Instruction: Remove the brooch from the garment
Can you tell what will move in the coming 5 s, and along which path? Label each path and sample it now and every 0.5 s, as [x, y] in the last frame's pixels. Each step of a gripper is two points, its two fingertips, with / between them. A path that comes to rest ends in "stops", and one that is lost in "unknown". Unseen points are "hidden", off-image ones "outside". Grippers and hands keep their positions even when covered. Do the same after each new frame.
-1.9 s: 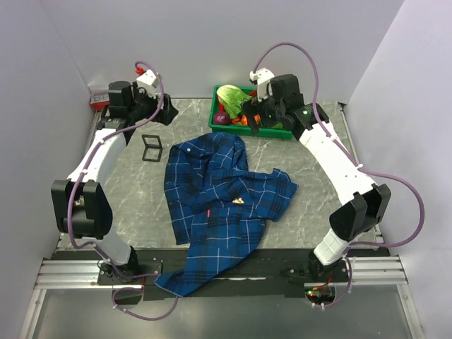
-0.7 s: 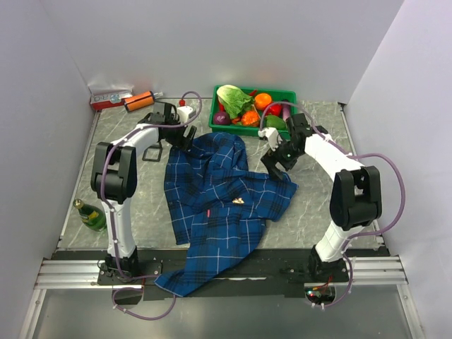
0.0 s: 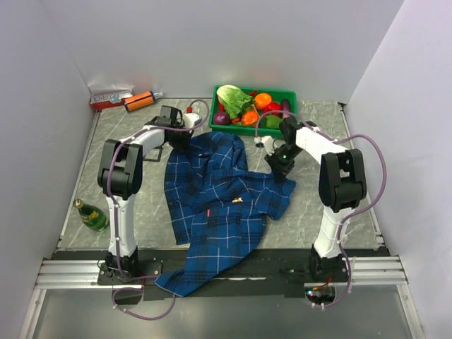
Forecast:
blue plaid shirt: [220, 201] [258, 160] [254, 154] [246, 161] [246, 161] [246, 160] [246, 160] stops
orange leaf-shaped brooch: [237, 200] [282, 149] hidden hidden hidden hidden hidden hidden hidden hidden hidden
robot's left gripper: [186, 148]/[188, 149] [184, 93]/[184, 93] [152, 77]/[152, 77] [163, 133]/[175, 142] [194, 137]/[200, 150] [236, 200]/[236, 203] [244, 200]/[243, 206] [227, 188]/[227, 188] [215, 144]/[215, 144] [216, 162]/[218, 179] [212, 172]/[213, 178]
robot's right gripper: [277, 181]/[277, 181] [315, 113]/[315, 113] [333, 130]/[333, 130] [311, 168]/[323, 158] [299, 164]/[309, 155] [301, 185]/[311, 175] [299, 191]/[310, 181] [298, 188]/[310, 176] [303, 174]/[315, 163] [311, 172]/[323, 157] [314, 177]/[324, 164]

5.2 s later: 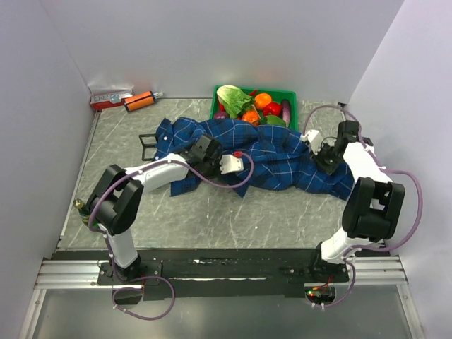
blue plaid shirt: [247, 157] [257, 124] [282, 107] [306, 120] [270, 164] [256, 184] [256, 185] [256, 185] [256, 185] [256, 184] [254, 180]
orange leaf-shaped brooch: hidden [276, 102] [309, 106] [341, 116] [271, 141] [243, 157] [242, 160] [242, 160] [242, 160] [242, 160] [244, 154]
robot's left gripper: [211, 170]/[211, 170] [212, 87]/[212, 87] [220, 26]/[220, 26] [256, 19]/[256, 19] [200, 101]/[200, 101] [182, 150]/[182, 150] [183, 154]/[183, 154] [189, 147]/[189, 147] [192, 145]/[192, 145] [193, 142]/[193, 142] [192, 137]/[192, 137]
robot's right gripper: [318, 170]/[318, 170] [347, 113]/[347, 113] [435, 44]/[435, 44] outside [342, 97]/[342, 97] [293, 113]/[297, 109] [319, 131]/[335, 121] [315, 191]/[327, 182] [319, 204]/[329, 194] [320, 204]/[322, 202] [337, 169]/[337, 169]

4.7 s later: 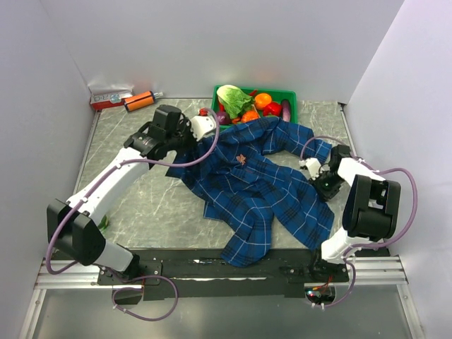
blue plaid shirt: [256, 184] [253, 178] [251, 175] [254, 179] [254, 179] [251, 181] stops
orange leaf-shaped brooch: [242, 160] [245, 151] [245, 147] [239, 162] [239, 162] [234, 165] stops
robot's left gripper: [194, 141]/[194, 141] [185, 125]/[185, 125] [174, 145]/[174, 145] [163, 125]/[178, 139] [214, 151]/[214, 151] [207, 177]/[207, 177] [207, 146]/[213, 155] [208, 158]/[214, 168] [206, 162]/[212, 171] [191, 158]/[202, 173] [158, 169]/[171, 182]
robot's right gripper: [322, 201]/[322, 201] [348, 145]/[348, 145] [347, 142]/[347, 142] [329, 141]/[337, 137] [288, 155]/[293, 152] [279, 169]/[284, 168] [273, 157]/[279, 152] [253, 194]/[257, 189] [250, 201]/[255, 195] [272, 222]/[278, 206] [276, 230]/[281, 217]

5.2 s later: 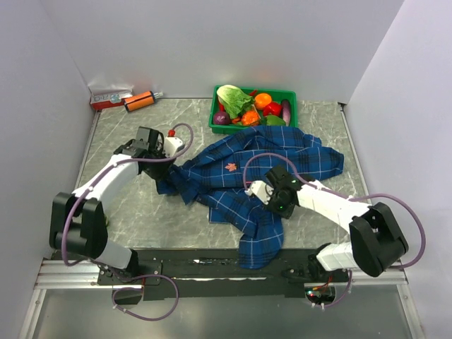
blue plaid shirt: [249, 182] [249, 179] [247, 179] [242, 177] [244, 175] [245, 181] stops
orange leaf-shaped brooch: [231, 167] [231, 165] [229, 163] [225, 158] [225, 158] [225, 162] [225, 162] [225, 162] [226, 164] [229, 167] [229, 168]
robot's left gripper: [160, 173]/[164, 177] [169, 150]/[169, 150] [164, 143]/[164, 143] [161, 138]/[161, 138] [159, 142]/[159, 142] [153, 168]/[163, 176] [191, 129]/[200, 137] [214, 154]/[221, 155] [220, 159]/[225, 159] [226, 164]/[229, 164] [223, 167]/[226, 168]
robot's right gripper: [282, 216]/[282, 216] [289, 176]/[294, 164] [273, 221]/[282, 205] [273, 228]/[277, 221] [313, 189]/[314, 188] [311, 195]/[314, 187] [271, 150]/[277, 145] [262, 174]/[267, 172] stops

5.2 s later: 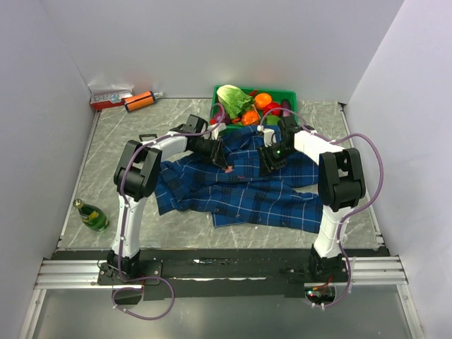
orange leaf-shaped brooch: [229, 169] [226, 160] [223, 157] [221, 159] [220, 160] [222, 157] [222, 155] [224, 153] hidden hidden hidden
robot's left gripper: [225, 168]/[228, 168] [226, 164]/[226, 164] [220, 153]/[220, 153] [219, 158]/[219, 158] [219, 158]/[219, 158] [215, 155]/[218, 156] [205, 154]/[211, 161] [214, 145]/[220, 155] [220, 145]/[225, 156] [223, 148]/[227, 159] [225, 152]/[225, 152]
robot's right gripper: [260, 176]/[265, 174] [260, 175]/[265, 172] [238, 166]/[243, 157] [226, 156]/[230, 149] [224, 161]/[226, 158] [225, 160]/[225, 160] [227, 154]/[227, 154] [230, 152]/[230, 152] [232, 151]/[232, 151] stops

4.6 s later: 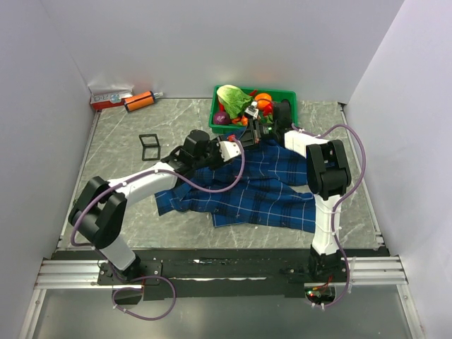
orange leaf-shaped brooch: hidden hidden hidden hidden [215, 153] [218, 157] [219, 157] [218, 156] [217, 157] [219, 160] [220, 162]
robot's left gripper: [223, 147]/[227, 158] [225, 153]/[225, 153] [221, 150]/[221, 150] [219, 155]/[219, 155] [215, 156]/[215, 156] [214, 163]/[214, 163] [216, 162]/[216, 162] [215, 161]/[215, 161] [215, 162]/[215, 162] [207, 161]/[214, 169] [214, 161]/[222, 176]
robot's right gripper: [232, 148]/[232, 148] [233, 149]/[233, 149] [240, 141]/[241, 141] [228, 151]/[230, 145] [232, 157]/[236, 151] [241, 155]/[246, 146] [223, 158]/[228, 148] [220, 162]/[224, 155] [223, 158]/[223, 158] [222, 159]/[222, 159] [219, 161]/[219, 161]

